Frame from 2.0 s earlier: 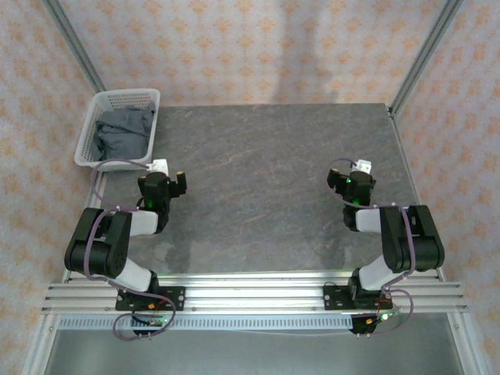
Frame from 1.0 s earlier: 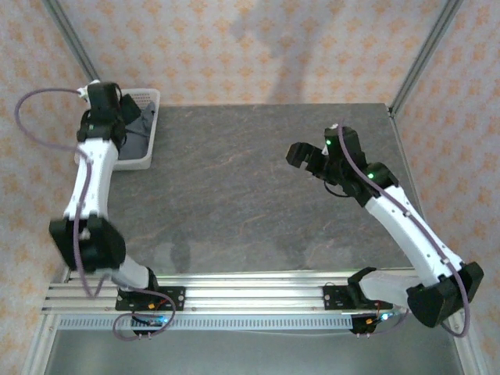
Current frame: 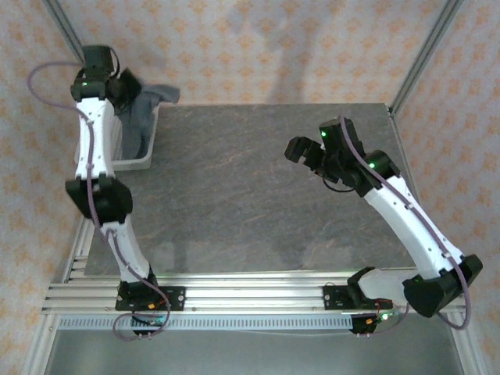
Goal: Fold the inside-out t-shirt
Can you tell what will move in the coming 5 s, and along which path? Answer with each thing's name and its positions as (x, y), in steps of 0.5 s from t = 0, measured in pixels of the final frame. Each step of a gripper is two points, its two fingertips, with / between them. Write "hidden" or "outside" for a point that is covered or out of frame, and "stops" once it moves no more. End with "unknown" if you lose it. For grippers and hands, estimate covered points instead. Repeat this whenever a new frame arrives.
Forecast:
grey t-shirt: (139, 115) (235, 139) (243, 154) (250, 170) (254, 181) (244, 174) (233, 168) (235, 162) (264, 154) (275, 172) (263, 163)
robot's left gripper: (134, 90)/(135, 90) (212, 123)/(223, 122) (227, 164)/(246, 169) (280, 215)/(287, 219) (258, 189)/(258, 189) (241, 188)/(241, 188) (178, 115)/(178, 115) (99, 92)/(99, 92) (11, 61)/(11, 61) (130, 35)/(130, 35) (158, 85)/(187, 81)
robot's right gripper: (292, 151)/(318, 164) (310, 149)/(336, 164) (304, 169)/(331, 181) (322, 181)/(345, 195) (311, 193)/(332, 207) (290, 208)/(307, 215) (334, 152)/(334, 152) (398, 121)/(398, 121) outside (432, 4)/(432, 4) (347, 58)/(369, 72)

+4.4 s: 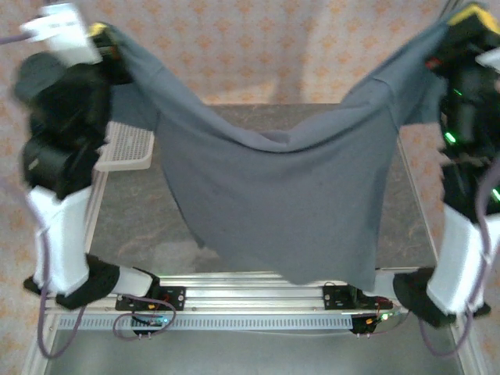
grey t-shirt: (278, 173) (264, 164) (260, 160) stops
robot's left gripper: (97, 27)/(97, 27) (155, 82)/(180, 78) (197, 126)/(225, 136) (219, 195)/(232, 204) (184, 197)/(195, 197) (187, 204)/(191, 204) (191, 195)/(191, 195) (191, 189)/(191, 189) (188, 184)/(204, 182) (222, 190)/(238, 191) (221, 190)/(238, 190)
robot's right gripper: (469, 7)/(469, 7) (353, 55)/(372, 67) (337, 131)/(357, 145) (317, 189)/(333, 204) (317, 184)/(333, 199) (317, 185)/(334, 200) (302, 183)/(320, 194) (229, 215)/(246, 201) (307, 189)/(326, 194) (320, 207)/(329, 218) (321, 213)/(327, 221)

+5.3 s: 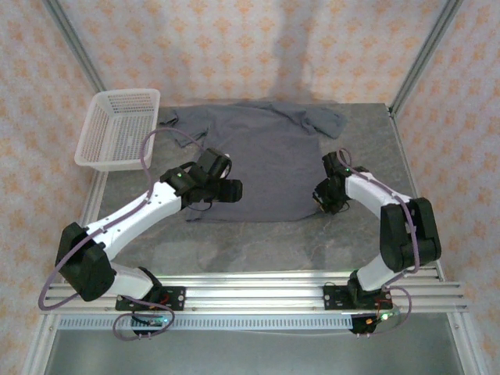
grey t-shirt: (259, 159) (259, 159) (258, 158) (257, 157) (257, 157) (258, 157) (257, 156) (257, 155) (260, 162) (261, 175) (267, 185)
robot's left gripper: (221, 190)/(238, 191) (220, 191)/(237, 192) (222, 192)/(239, 193) (272, 202)/(290, 213) (264, 193)/(281, 204) (253, 184)/(254, 184) (253, 180)/(253, 180) (263, 163)/(263, 163) (280, 133)/(280, 133) (288, 140)/(288, 140) (307, 114)/(307, 114)
robot's right gripper: (318, 202)/(322, 206) (317, 206)/(322, 212) (321, 209)/(321, 209) (319, 182)/(319, 182) (323, 178)/(323, 178) (328, 176)/(331, 183) (270, 214)/(274, 213) (268, 176)/(268, 176) (269, 167)/(269, 167) (292, 144)/(292, 144) (259, 185)/(259, 185)

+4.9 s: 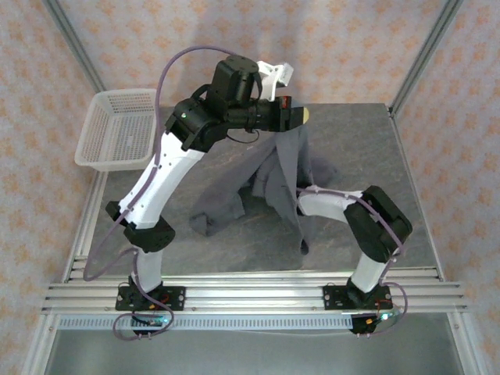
grey t-shirt: (267, 184) (268, 190) (273, 186) (274, 194) (269, 210) (264, 221) (262, 223) (261, 221) (254, 192) (254, 163) (275, 152)
robot's left gripper: (306, 115)/(306, 115) (336, 127)/(336, 127) (330, 134)/(330, 134) (302, 128)/(302, 128) (217, 129)/(217, 129) (203, 191)/(203, 191) (217, 171)/(217, 171) (229, 156)/(229, 156) (301, 81)/(302, 81) (333, 107)/(333, 107) (327, 98)/(327, 98)
robot's right gripper: (261, 179)/(261, 179) (244, 183)/(244, 183) (235, 194)/(259, 190) (258, 195)/(258, 195) (263, 207)/(263, 207) (280, 145)/(280, 145) (270, 165)/(276, 165) (270, 202)/(272, 201) (247, 186)/(250, 186) (233, 167)/(238, 167) (242, 164)/(248, 166)

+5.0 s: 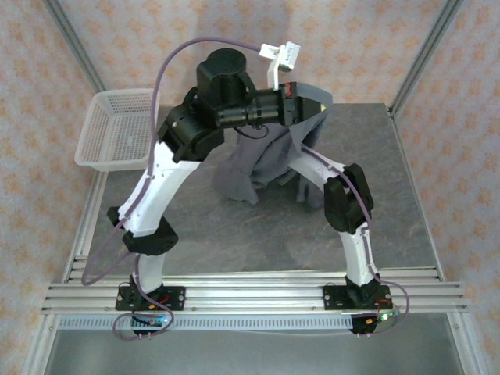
grey t-shirt: (275, 151) (282, 167) (291, 185) (291, 195) (281, 202) (265, 208) (264, 197) (272, 174) (293, 167) (298, 172) (286, 150)
robot's left gripper: (329, 97)/(329, 97) (331, 109)/(331, 109) (324, 140)/(324, 140) (311, 126)/(311, 126) (261, 110)/(261, 110) (214, 171)/(214, 171) (206, 179)/(226, 176) (241, 168)/(267, 170) (192, 175)/(208, 164) (233, 182)/(251, 185) (289, 156)/(297, 160)
robot's right gripper: (242, 166)/(248, 167) (253, 184)/(260, 184) (275, 212)/(297, 206) (280, 238)/(301, 232) (283, 231)/(283, 231) (278, 193)/(278, 193) (291, 153)/(292, 153) (292, 126)/(292, 126) (360, 120)/(360, 121) (296, 110)/(296, 111) (298, 102)/(298, 102)

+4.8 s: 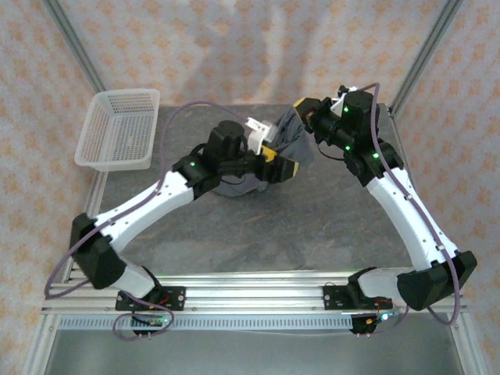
grey t-shirt: (268, 157) (314, 140) (303, 172) (277, 216) (278, 213) (279, 209) (277, 202) (273, 195) (272, 196) (268, 196) (264, 195)
robot's left gripper: (277, 154)/(296, 165) (281, 183)/(281, 183) (247, 195)/(266, 200) (204, 164)/(227, 162) (262, 194)/(285, 199) (280, 189)/(280, 189) (276, 153)/(276, 153) (275, 156)/(275, 156) (271, 157)/(271, 157) (242, 156)/(242, 156) (238, 154)/(238, 154)
robot's right gripper: (296, 105)/(296, 105) (331, 66)/(331, 66) (318, 82)/(318, 82) (257, 209)/(276, 212) (299, 186)/(318, 196) (320, 205)/(320, 205) (314, 190)/(324, 194) (273, 188)/(288, 190) (256, 185)/(257, 188) (275, 156)/(275, 156) (240, 196)/(254, 202)

